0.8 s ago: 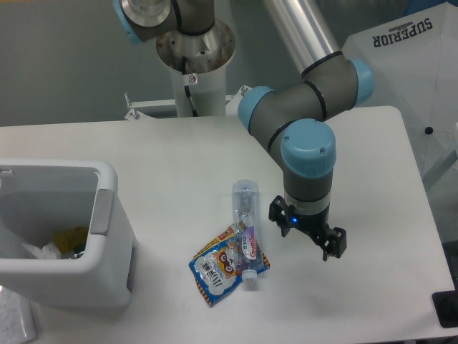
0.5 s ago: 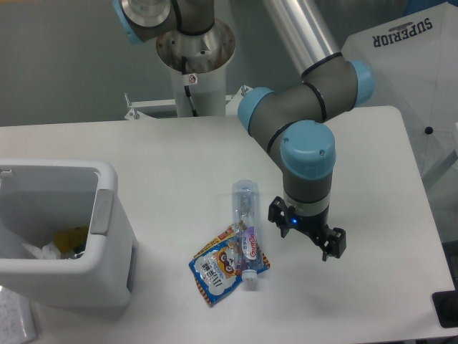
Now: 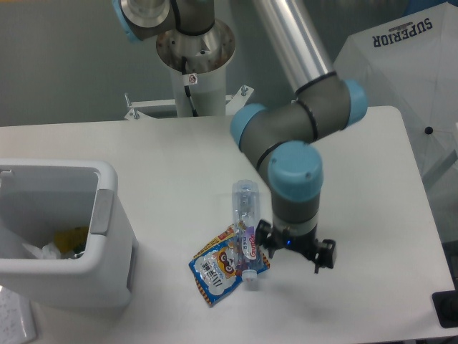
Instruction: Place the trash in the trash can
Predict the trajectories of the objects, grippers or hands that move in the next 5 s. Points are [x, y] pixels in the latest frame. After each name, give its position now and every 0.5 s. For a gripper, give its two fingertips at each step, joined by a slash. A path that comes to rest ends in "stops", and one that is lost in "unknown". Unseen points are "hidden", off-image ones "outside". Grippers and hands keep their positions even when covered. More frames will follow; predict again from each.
clear plastic bottle: [247, 231] hidden [247, 231] [247, 231] [247, 231] [248, 231] [250, 231] [251, 232] [243, 228] [205, 228] [162, 225]
gripper: [317, 270]/[274, 256] [294, 299]/[250, 298] [271, 286]/[230, 282] [273, 281]/[233, 278] [271, 281]/[232, 277] [264, 281]/[240, 279] [252, 280]/[252, 280] [251, 281]/[251, 281] [250, 277]/[250, 277] [227, 271]/[227, 271] [144, 258]/[144, 258]

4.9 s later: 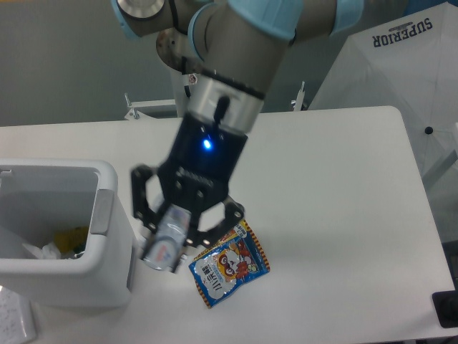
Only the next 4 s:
clear plastic bottle: [172, 228] [89, 199] [41, 194] [34, 213] [40, 227] [39, 222] [38, 215] stops
gripper: [150, 261]/[150, 261] [74, 205]/[74, 205] outside outside outside [32, 271]/outside [147, 275]/[94, 232] [271, 274]/[222, 247] [316, 255]/[271, 240]

